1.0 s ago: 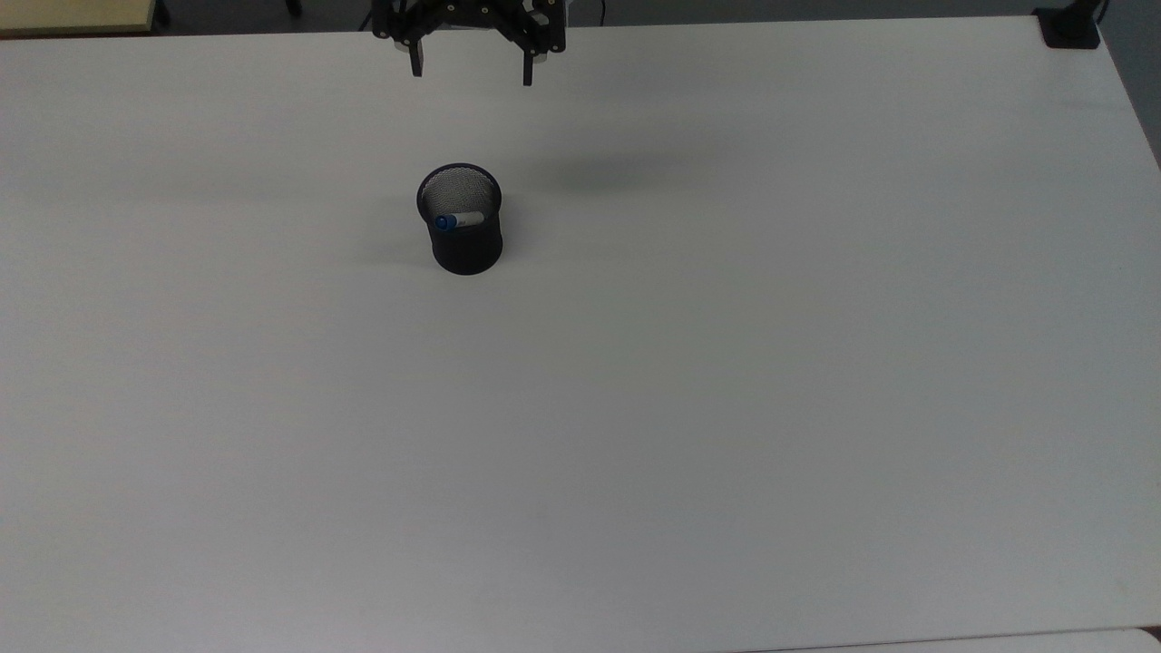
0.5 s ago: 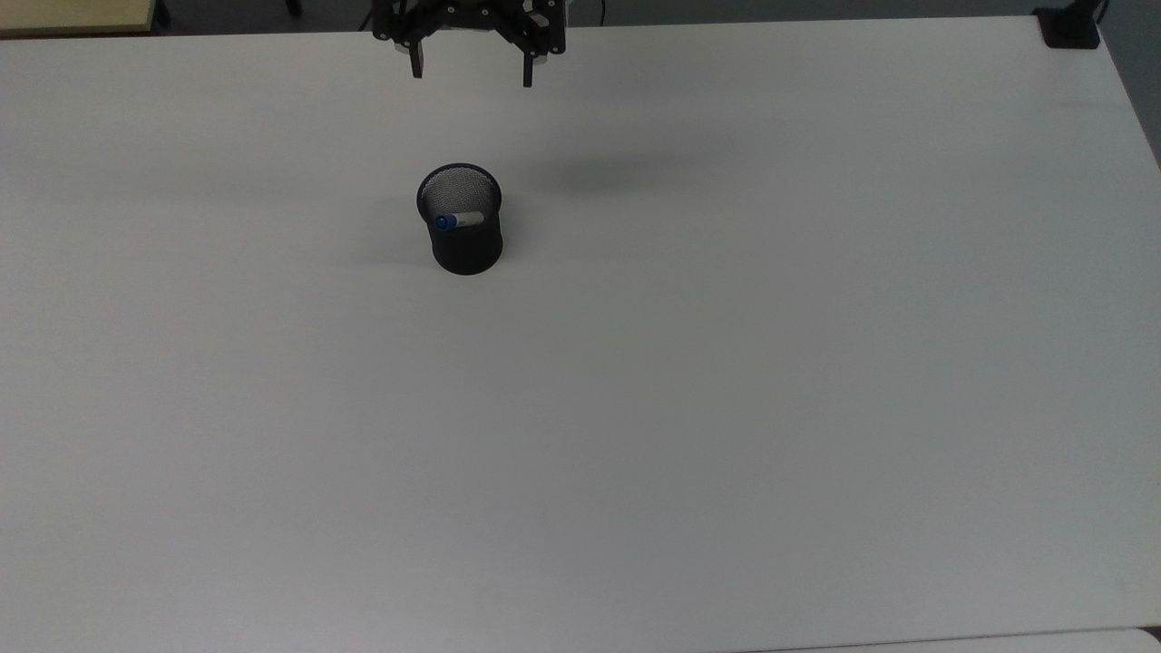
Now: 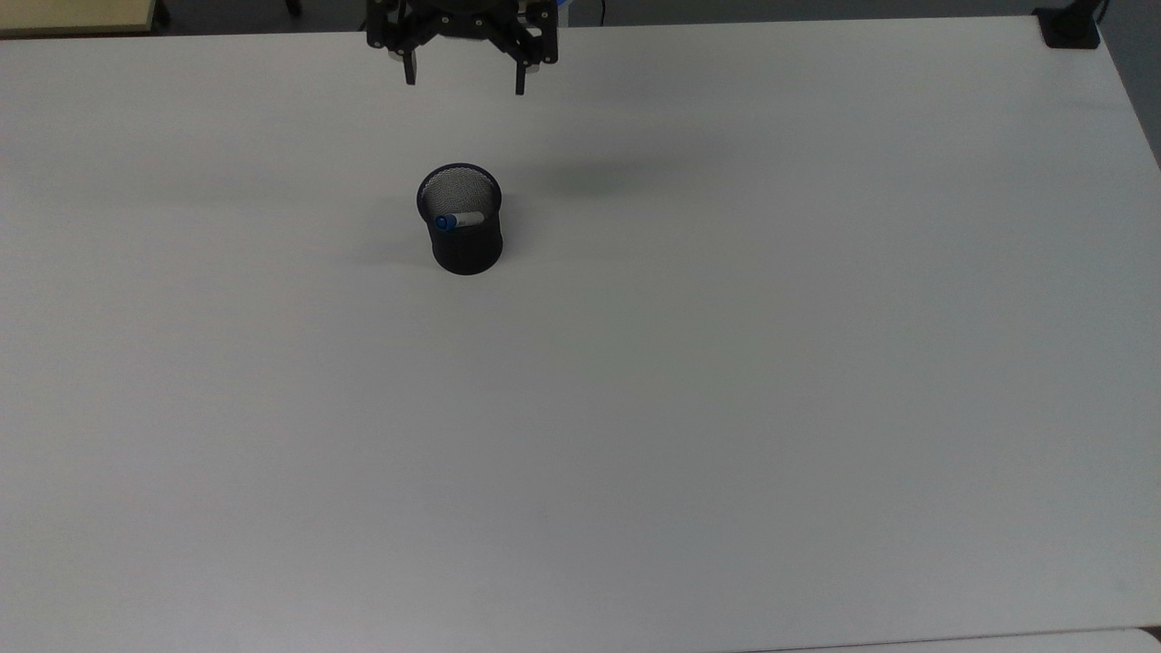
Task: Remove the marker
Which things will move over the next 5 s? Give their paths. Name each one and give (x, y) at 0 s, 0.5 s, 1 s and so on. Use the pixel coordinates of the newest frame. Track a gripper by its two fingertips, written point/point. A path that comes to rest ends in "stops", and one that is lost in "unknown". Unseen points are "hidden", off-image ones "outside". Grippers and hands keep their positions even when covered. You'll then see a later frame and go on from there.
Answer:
white marker with blue cap: (461, 219) (461, 219) (461, 219) (461, 219) (448, 213) (436, 201) (438, 145) (514, 123) (584, 168) (562, 232) (508, 245)
gripper: (417, 76)/(515, 85) (374, 123)/(465, 126) (397, 191)/(450, 191) (412, 216)/(455, 217) (434, 223)/(458, 223) (438, 222)/(454, 223) (413, 151)/(431, 153) (529, 138)/(547, 139) (598, 205)/(614, 206) (582, 233)/(643, 234) (523, 183)/(611, 190)

